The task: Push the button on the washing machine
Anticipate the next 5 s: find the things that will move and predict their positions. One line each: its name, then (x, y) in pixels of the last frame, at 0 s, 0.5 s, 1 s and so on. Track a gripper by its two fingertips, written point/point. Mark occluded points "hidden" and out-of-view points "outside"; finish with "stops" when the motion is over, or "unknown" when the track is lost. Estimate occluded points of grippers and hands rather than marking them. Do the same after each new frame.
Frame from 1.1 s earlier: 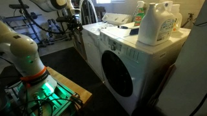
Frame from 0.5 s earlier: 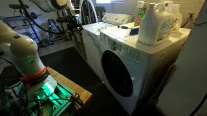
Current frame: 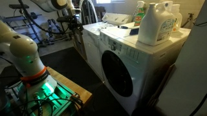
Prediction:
gripper: (82, 35)/(75, 34) (90, 37)/(85, 36) (97, 42)/(95, 41) (100, 46)/(100, 46) (103, 47)/(103, 47) (104, 46)/(104, 46) (106, 47)/(106, 47) (107, 48)/(107, 48) (107, 48)/(107, 48) stops

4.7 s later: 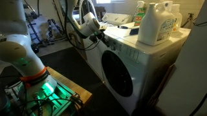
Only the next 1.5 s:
gripper: (108, 47)/(108, 47) (108, 47)/(108, 47) (105, 51)/(105, 51) (101, 49)/(100, 48)

